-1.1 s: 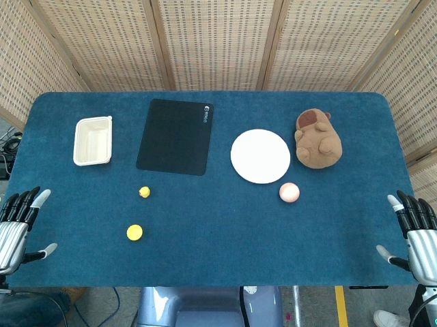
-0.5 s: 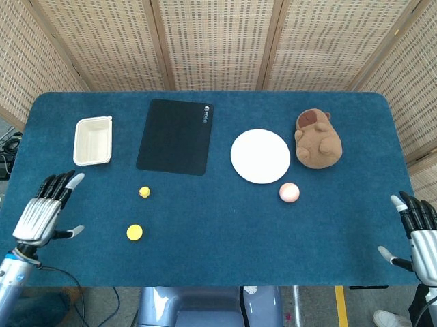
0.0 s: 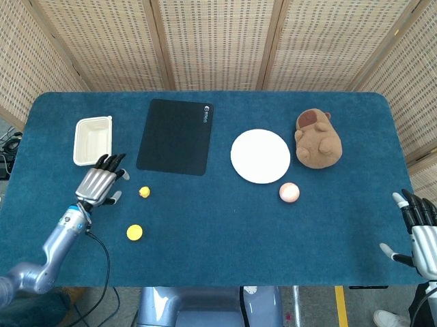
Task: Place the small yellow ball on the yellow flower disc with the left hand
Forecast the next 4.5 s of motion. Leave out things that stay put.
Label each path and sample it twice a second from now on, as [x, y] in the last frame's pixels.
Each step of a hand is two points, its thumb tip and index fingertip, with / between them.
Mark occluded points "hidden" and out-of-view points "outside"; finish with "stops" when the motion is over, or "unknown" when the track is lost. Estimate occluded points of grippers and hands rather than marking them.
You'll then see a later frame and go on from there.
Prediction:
small yellow ball: [144, 192] [144, 192] [144, 192] [144, 192] [141, 193] [130, 216] [132, 228] [134, 232] stops
left robot hand: [119, 193]/[128, 178] [134, 197]/[141, 184] [139, 198]/[146, 186] [142, 197]/[147, 186] [138, 198]/[143, 187] [125, 220]/[133, 209] [128, 233]/[135, 222] [128, 239]/[139, 220] [104, 235]/[114, 189] [74, 219]/[64, 165]

